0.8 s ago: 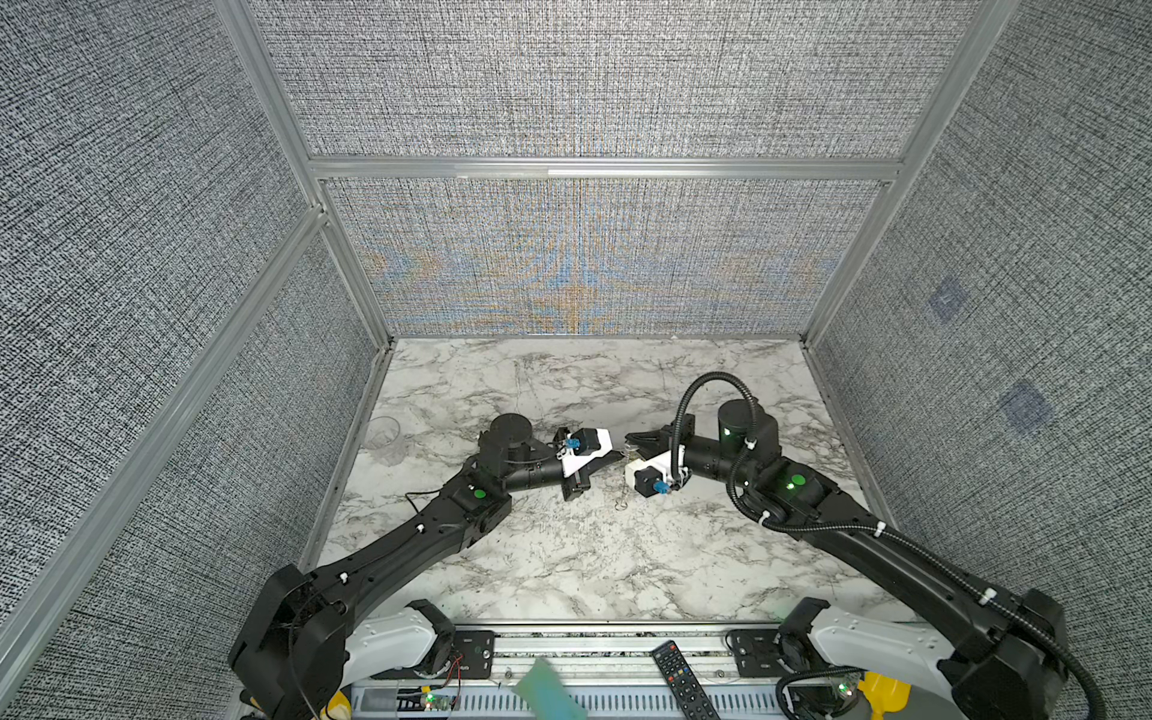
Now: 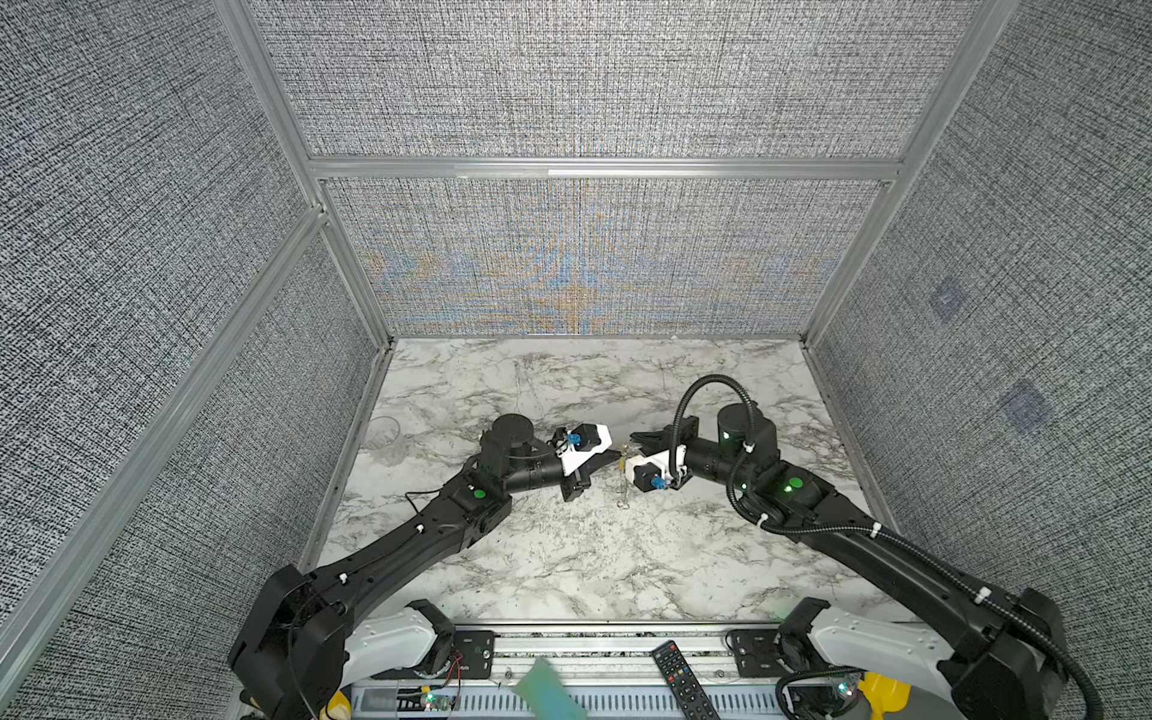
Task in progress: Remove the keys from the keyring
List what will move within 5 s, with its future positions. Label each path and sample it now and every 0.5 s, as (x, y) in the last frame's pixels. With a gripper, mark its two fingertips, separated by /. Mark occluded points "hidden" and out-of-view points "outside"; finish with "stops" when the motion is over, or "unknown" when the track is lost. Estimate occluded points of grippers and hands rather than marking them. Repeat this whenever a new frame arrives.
key with pale green cap: (634, 443) (637, 445) (642, 442) hidden hidden hidden hidden (668, 466) stops
robot's left gripper: (619, 454)/(619, 455) (619, 454)/(619, 454) (618, 454)/(619, 454) (610, 461)/(611, 462) (603, 463)/(603, 463) (600, 464)/(600, 464) (611, 451)/(611, 451) (614, 437)/(614, 437) (594, 412)/(623, 435) (469, 413)/(517, 419) (415, 452)/(461, 446)
robot's right gripper: (632, 436)/(632, 435) (636, 439)/(636, 437) (639, 436)/(639, 434) (654, 438)/(655, 436) (673, 470)/(673, 468) (674, 476)/(675, 474) (674, 470)/(688, 448) (685, 473)/(702, 452) (687, 476)/(719, 446) (725, 444)/(771, 438) (737, 442)/(782, 445)

